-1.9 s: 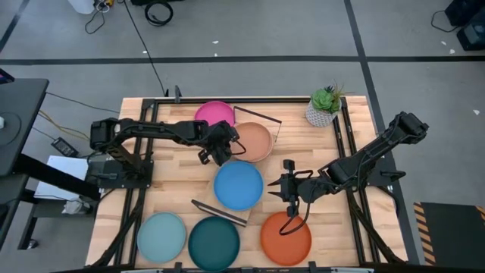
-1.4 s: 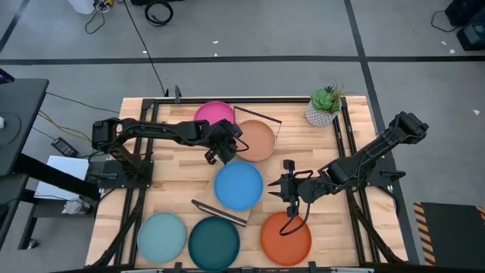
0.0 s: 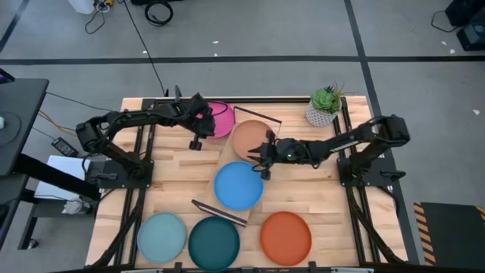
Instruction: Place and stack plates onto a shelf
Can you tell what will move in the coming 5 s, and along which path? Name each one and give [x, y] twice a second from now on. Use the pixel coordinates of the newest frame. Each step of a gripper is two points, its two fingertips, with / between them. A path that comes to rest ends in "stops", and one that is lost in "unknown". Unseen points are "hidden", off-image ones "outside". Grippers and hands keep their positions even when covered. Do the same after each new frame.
pink plate: [214, 119] [214, 119] [214, 119] [214, 119] [214, 119] [215, 122] [217, 136] [219, 150] [222, 164] [230, 174] [236, 180]
robot's left gripper: [214, 135]/[214, 136] [220, 137]/[220, 138] [216, 140]/[216, 141] [210, 136]/[210, 141] [205, 132]/[204, 137] [201, 131]/[201, 133] [198, 141]/[198, 141] [200, 153]/[199, 154] [200, 176]/[200, 176] [208, 182]/[207, 182] [213, 189]/[212, 190]
robot's right gripper: [247, 156]/[248, 151] [233, 148]/[234, 144] [230, 145]/[230, 141] [239, 148]/[239, 143] [252, 162]/[252, 157] [251, 170]/[251, 165] [253, 171]/[253, 166] [259, 168]/[259, 163] [261, 171]/[261, 167] stops

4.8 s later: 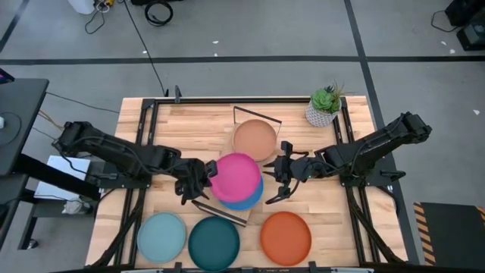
pink plate: [235, 177] [237, 183] [239, 187] [238, 187] stops
robot's left gripper: [211, 186]/[210, 186] [215, 192]/[213, 193] [217, 188]/[213, 192] [207, 179]/[205, 182] [206, 176]/[205, 179] [207, 173]/[206, 176] [208, 173]/[207, 176] [208, 173]/[207, 176] [208, 173]/[207, 176] [208, 173]/[207, 176] [217, 150]/[216, 153]
robot's right gripper: [263, 172]/[263, 167] [263, 172]/[264, 167] [262, 173]/[263, 168] [264, 183]/[265, 179] [261, 187]/[262, 183] [267, 186]/[267, 182] [267, 175]/[268, 170] [266, 174]/[266, 169] [266, 175]/[266, 170] [271, 192]/[270, 187] [276, 208]/[275, 204]

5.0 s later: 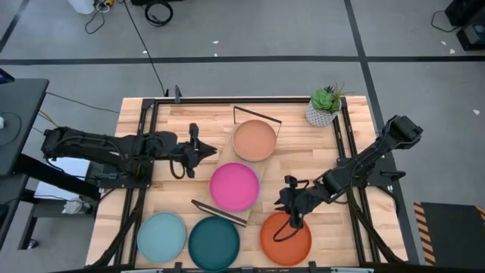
orange plate: [286, 239] [286, 239] [286, 239] [286, 239] [290, 239] [289, 217] [268, 192] [246, 182] [236, 181] [234, 184] [234, 186]
robot's left gripper: [217, 150]/[217, 153] [218, 159]/[217, 162] [215, 174]/[214, 177] [215, 166]/[214, 169] [215, 162]/[214, 169] [213, 165]/[212, 173] [208, 167]/[206, 175] [207, 167]/[205, 175] [207, 166]/[205, 175] [207, 167]/[205, 175] [193, 197]/[188, 204]
robot's right gripper: [275, 209]/[275, 204] [278, 213]/[278, 208] [282, 213]/[282, 207] [287, 214]/[287, 206] [291, 213]/[291, 212] [295, 195]/[295, 195] [279, 165]/[279, 165] [251, 152]/[251, 151] [240, 157]/[240, 156] [239, 158]/[239, 156] [247, 162]/[248, 159]

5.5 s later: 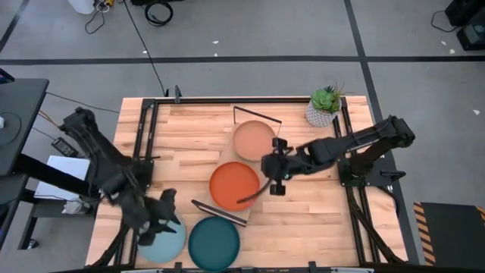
light blue plate: [161, 237] [161, 237] [161, 236] [161, 235] [177, 223] [193, 210] [212, 183] [231, 151] [244, 136] [245, 138] [247, 142]
robot's left gripper: [179, 225]/[176, 233] [171, 222]/[171, 229] [164, 209]/[165, 213] [165, 209]/[165, 214] [161, 217]/[161, 218] [177, 213]/[177, 214] [199, 158]/[200, 159] [218, 135]/[218, 135] [229, 123]/[229, 123] [231, 123]/[232, 123] [234, 129]/[234, 129]
robot's right gripper: [261, 170]/[262, 166] [262, 171]/[262, 167] [261, 169]/[261, 165] [261, 170]/[261, 166] [261, 170]/[261, 166] [261, 170]/[261, 166] [262, 171]/[262, 167] [274, 172]/[275, 169] [263, 164]/[263, 160] [260, 161]/[256, 155] [259, 152]/[255, 149]

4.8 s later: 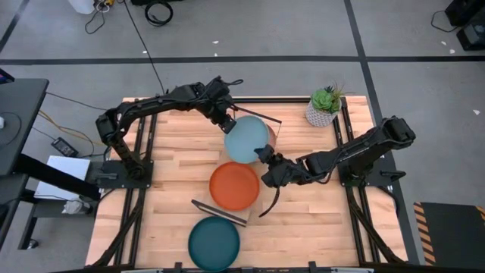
robot's left gripper: [233, 126]/[233, 127] [234, 131]/[235, 131] [230, 116]/[232, 121] [225, 109]/[228, 118] [226, 113]/[228, 122] [220, 123]/[221, 133] [209, 178]/[204, 189] [199, 221]/[195, 233] [196, 245]/[192, 256] [192, 249]/[189, 258] [189, 260]/[188, 261]
robot's right gripper: [260, 155]/[255, 150] [258, 149]/[256, 148] [258, 151]/[257, 149] [263, 141]/[262, 139] [262, 148]/[260, 142] [268, 152]/[267, 144] [272, 163]/[272, 155] [283, 175]/[284, 166] [279, 172]/[283, 163] stops

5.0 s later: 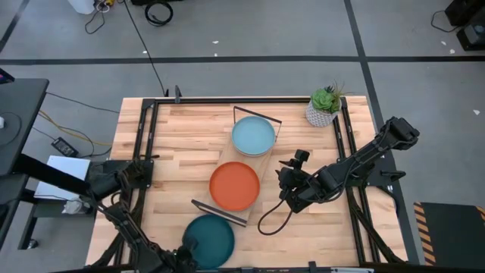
dark teal plate: [208, 242] [212, 224] [222, 202] [231, 184] stops
robot's left gripper: [189, 258]/[189, 259] outside [229, 190]/[229, 191] [237, 198]/[237, 199] [234, 197]/[235, 202] [233, 190]/[233, 198] [226, 179]/[227, 187] [210, 172]/[211, 179] [195, 163]/[196, 170] [189, 157]/[191, 163] [187, 154]/[188, 160]
robot's right gripper: [277, 170]/[280, 161] [277, 170]/[280, 161] [278, 169]/[281, 160] [279, 167]/[282, 158] [279, 167]/[282, 159] [279, 169]/[282, 160] [284, 170]/[286, 164] [285, 174]/[288, 168] [295, 166]/[297, 161] [301, 162]/[302, 158] [301, 167]/[302, 162]

